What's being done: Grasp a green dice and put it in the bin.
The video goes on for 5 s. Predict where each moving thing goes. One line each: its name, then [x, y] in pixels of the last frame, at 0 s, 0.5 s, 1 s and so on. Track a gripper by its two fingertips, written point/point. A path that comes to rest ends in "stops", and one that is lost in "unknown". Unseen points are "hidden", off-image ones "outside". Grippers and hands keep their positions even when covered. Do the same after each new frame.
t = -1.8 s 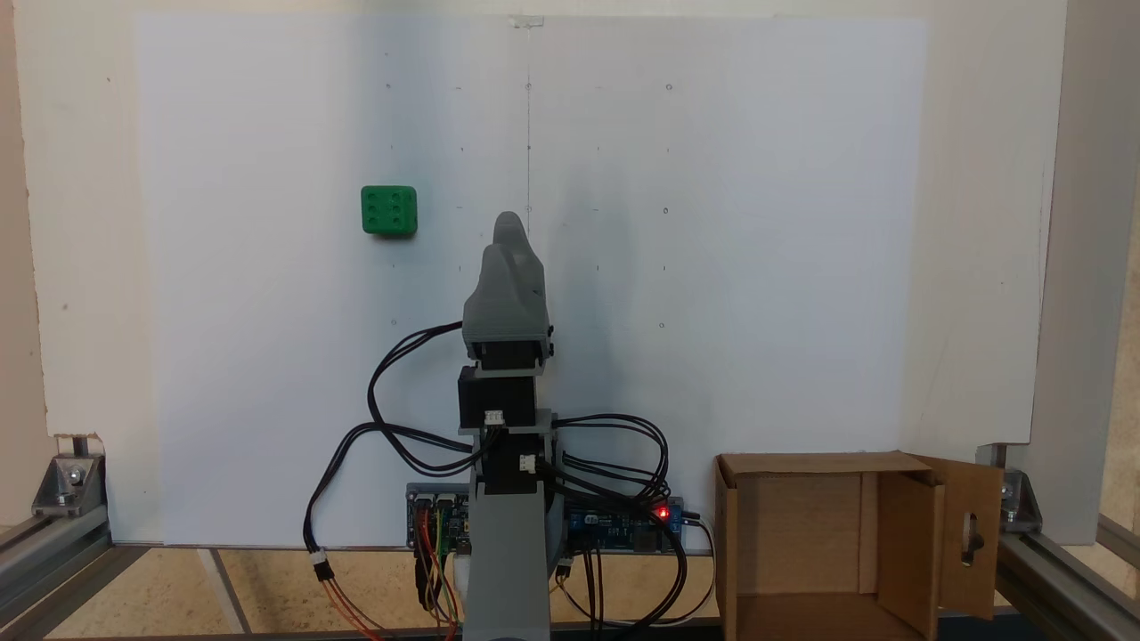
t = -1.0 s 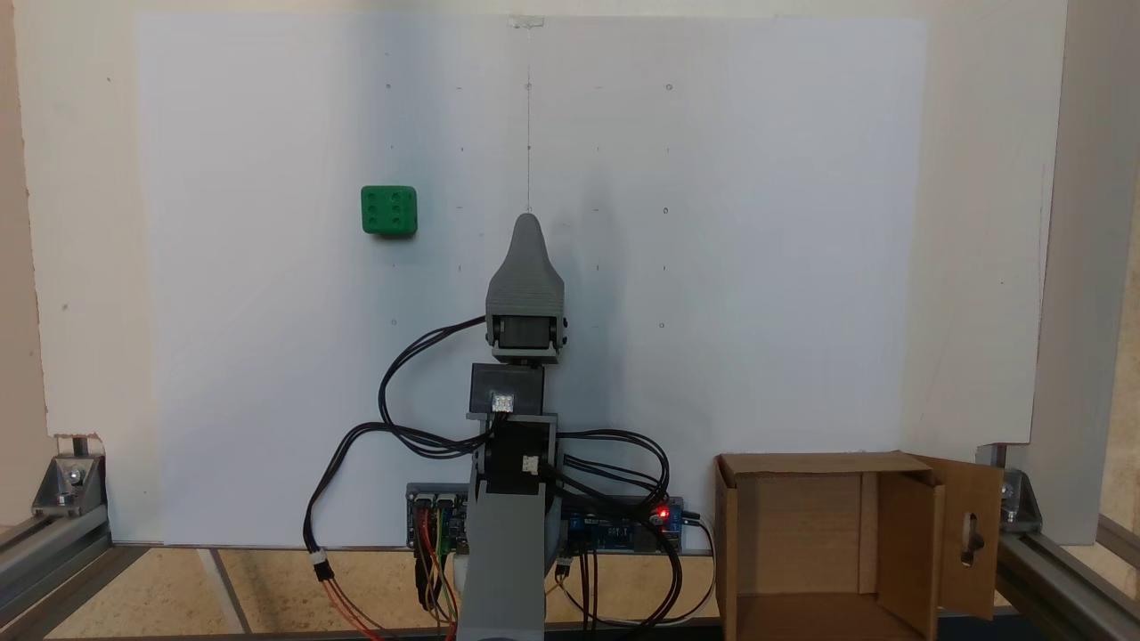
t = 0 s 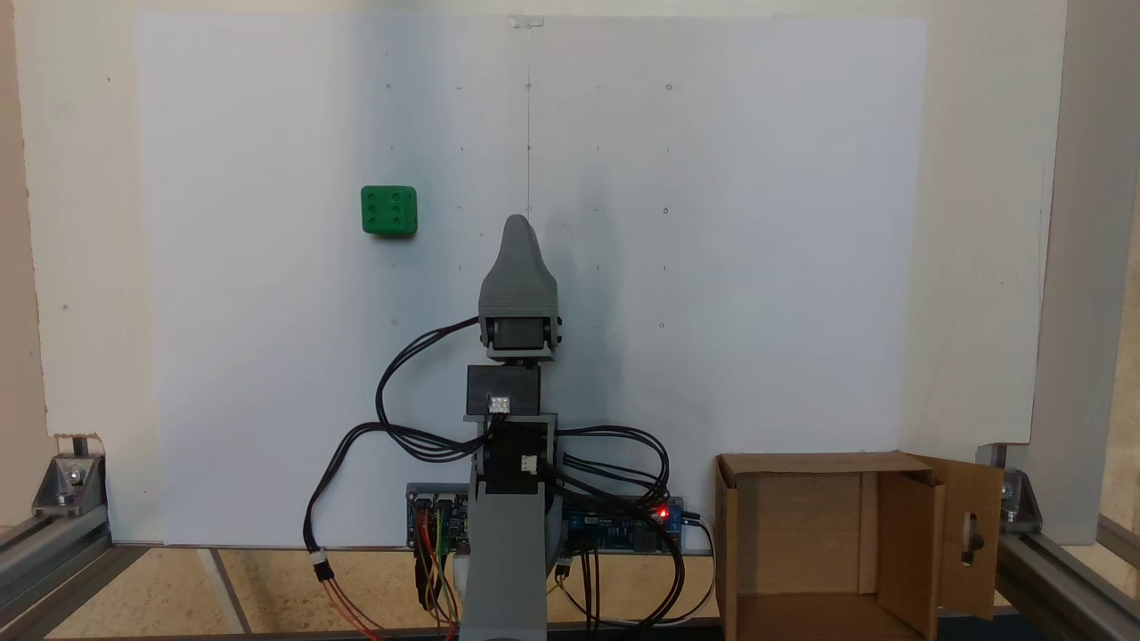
gripper: [517, 221]/[520, 238] [527, 175]/[529, 194] [496, 158]/[496, 214] [450, 221]/[442, 296] [375, 184]/[374, 263] [373, 185]/[371, 263] [367, 185]/[366, 262] [374, 165]/[369, 239] [373, 165]/[368, 239] [372, 161]/[368, 235] [377, 160]/[372, 231]

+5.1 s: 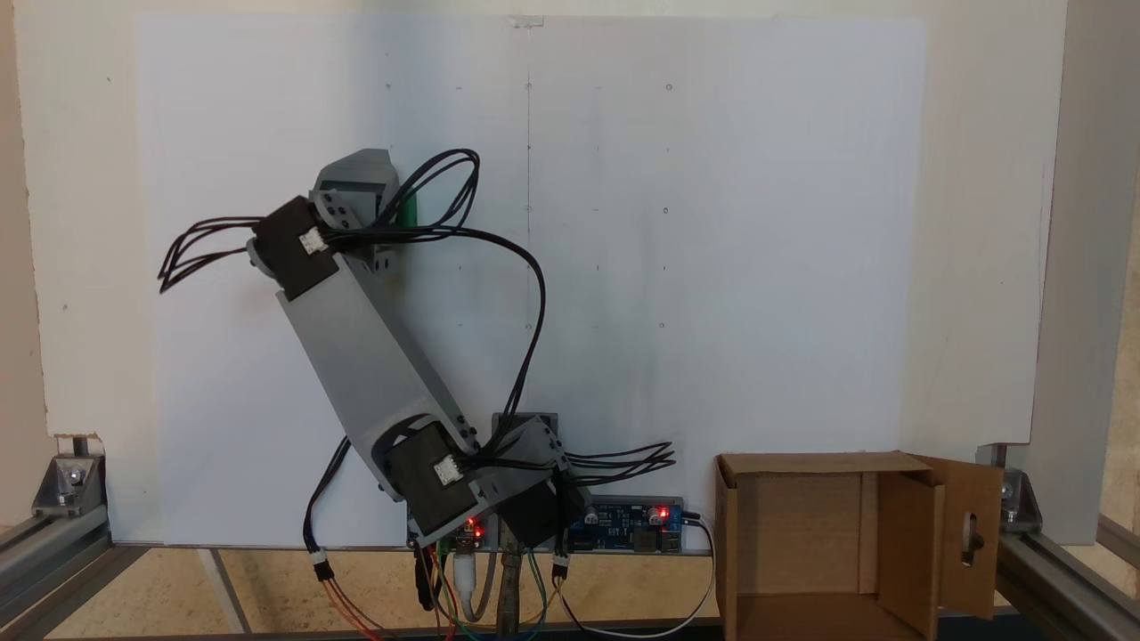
green dice: [388, 210] [388, 210] [388, 210] [383, 207] [415, 221] [591, 304] [767, 387] [831, 520] [827, 544] [815, 523] [813, 520]
gripper: [381, 161]/[376, 231] [398, 167]/[391, 234] [404, 182]/[397, 235] [399, 193]/[395, 227] [391, 164]/[383, 202] [463, 156]/[443, 195] [817, 304]/[773, 318] [867, 563]/[825, 563] [852, 537]/[814, 539] [866, 542]/[826, 543] [898, 538]/[825, 537]

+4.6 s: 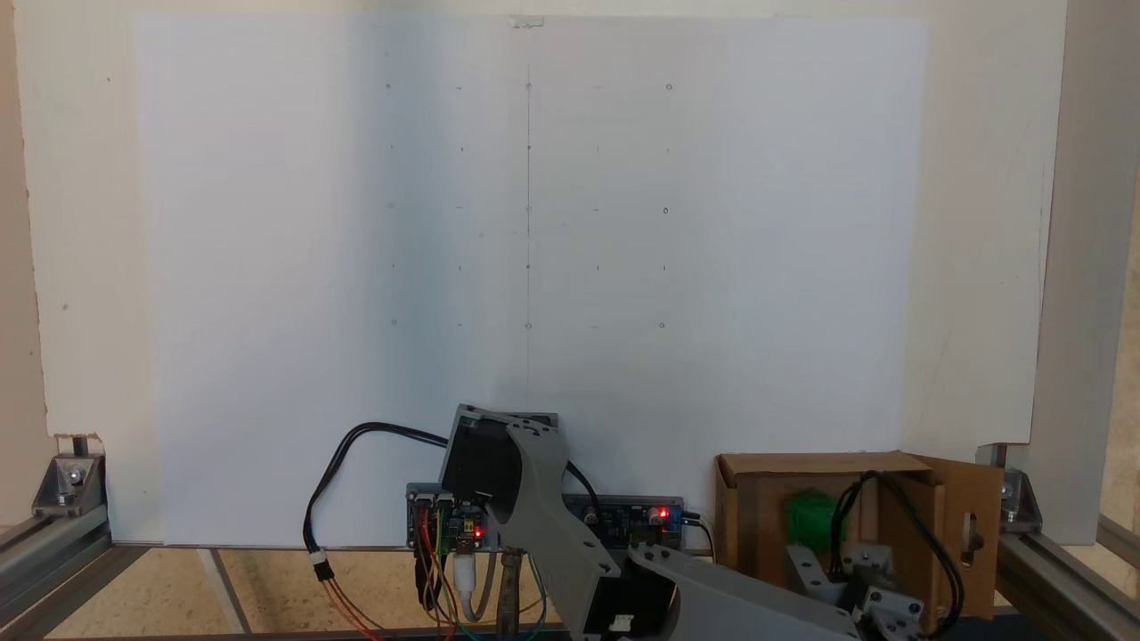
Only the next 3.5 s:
gripper: [870, 545]/[816, 546] [914, 501]/[834, 500] [729, 165]/[668, 231] [552, 130]/[534, 202] [553, 156]/[537, 209] [535, 180]/[524, 207] [528, 230]/[518, 228] [529, 236]/[519, 232]

